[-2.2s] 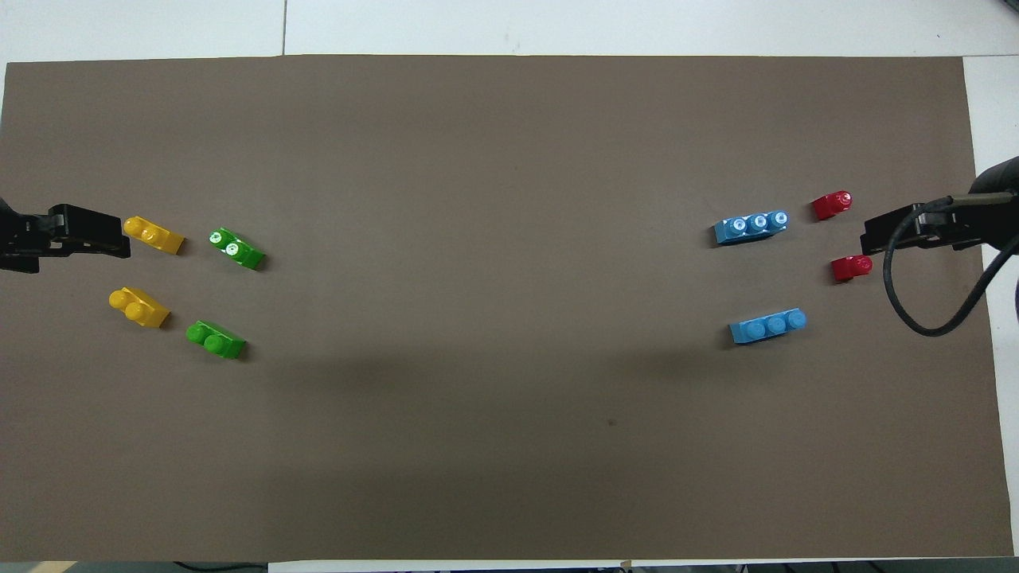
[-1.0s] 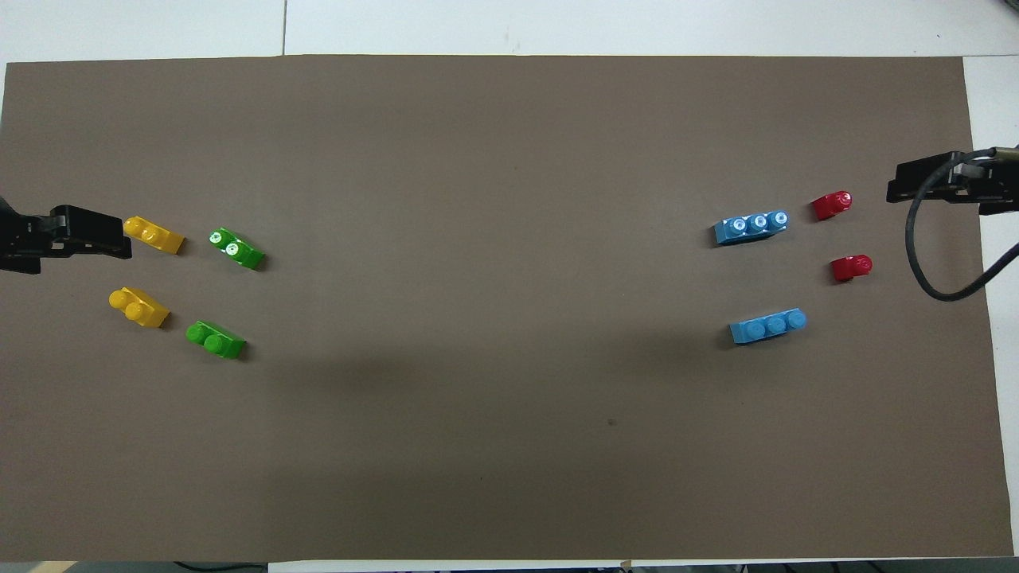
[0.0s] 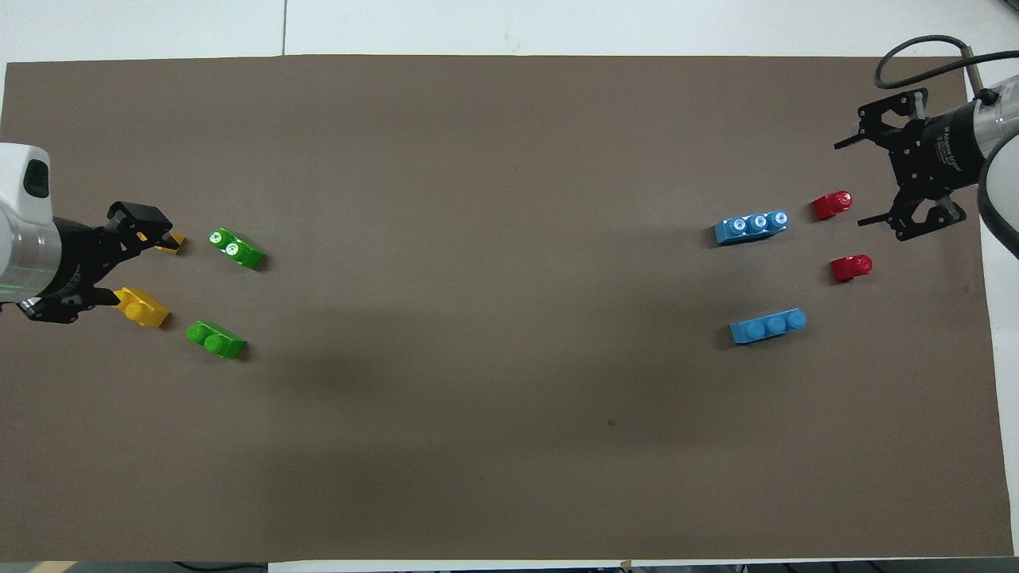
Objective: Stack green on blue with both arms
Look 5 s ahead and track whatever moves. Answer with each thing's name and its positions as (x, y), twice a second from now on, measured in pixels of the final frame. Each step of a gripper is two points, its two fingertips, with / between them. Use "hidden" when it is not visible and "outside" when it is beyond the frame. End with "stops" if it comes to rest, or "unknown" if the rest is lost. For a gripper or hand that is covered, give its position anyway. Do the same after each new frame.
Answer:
green toy brick: (236, 248) (236, 248) (236, 248) (236, 248) (236, 250) (236, 254) (236, 243) (262, 212) (290, 199) (307, 203) (338, 212)
long blue toy brick: (750, 226) (750, 226) (750, 226) (750, 226) (750, 226) (750, 226) (751, 225) (752, 224) (750, 221) (729, 210) (630, 210)
robot's left gripper: (167, 242)/(111, 293) (206, 228)/(167, 280) (231, 218)/(195, 266) (245, 218)/(211, 263) (246, 224)/(213, 268) (243, 237)/(225, 261) (239, 228)/(227, 245) (268, 194)/(260, 215) (293, 185)/(290, 210) (308, 199)/(306, 223) (320, 198)/(318, 223)
robot's right gripper: (865, 218)/(843, 148) (843, 223)/(830, 158) (820, 231)/(804, 172) (798, 232)/(782, 176) (786, 224)/(772, 169) (773, 227)/(758, 173) (778, 230)/(763, 177) (776, 238)/(760, 185) (768, 224)/(762, 202) (736, 206)/(731, 186) (578, 211)/(576, 190)

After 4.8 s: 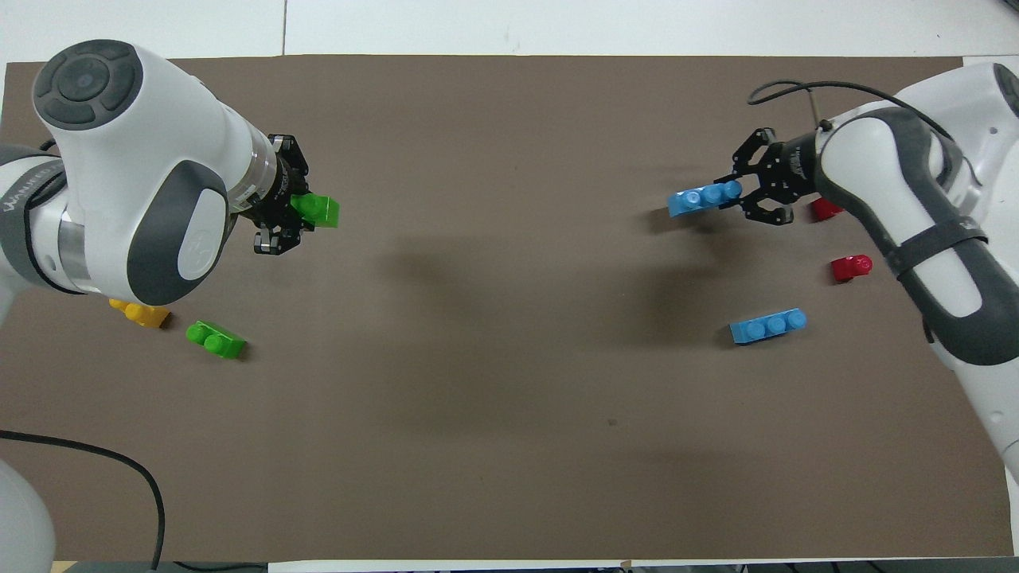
green toy brick: (314, 209) (377, 217) (442, 235) (479, 243) (493, 241) hidden hidden hidden hidden hidden (500, 231)
long blue toy brick: (704, 199) (519, 228) (510, 237) stops
robot's left gripper: (313, 200)/(311, 224) (371, 207)/(370, 232) (438, 222)/(439, 247) (474, 232)/(475, 254) (484, 231)/(485, 253) (492, 221)/(493, 243) (493, 222)/(493, 243) (492, 219)/(492, 240) (494, 220)/(494, 242) (486, 208)/(485, 245) (467, 185)/(465, 244)
robot's right gripper: (628, 201)/(626, 180) (538, 237)/(536, 217) (527, 247)/(527, 227) stops

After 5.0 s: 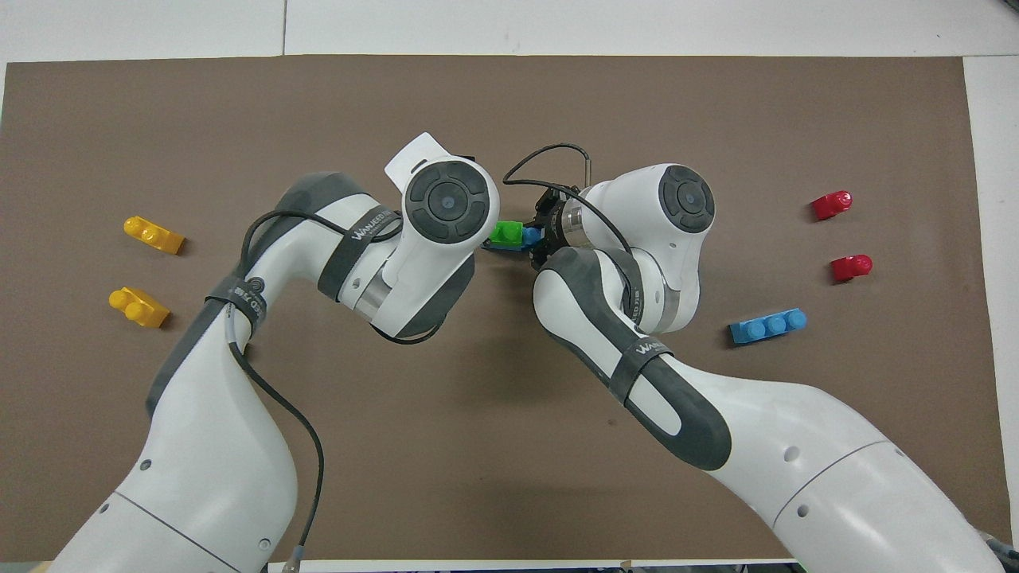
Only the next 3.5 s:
robot's left gripper: (466, 184)/(464, 243) (384, 157)/(378, 222) (281, 157)/(255, 220) (167, 173)/(102, 217) (126, 215)/(45, 236) (123, 252)/(36, 263) (130, 249)/(46, 261) (128, 246)/(43, 259)
robot's right gripper: (528, 247)/(530, 227) (528, 247)/(530, 227) (541, 251)/(543, 220) (602, 238)/(608, 183) (746, 221)/(728, 161) (887, 224)/(823, 190) (956, 260)/(872, 255) (964, 259)/(877, 259)

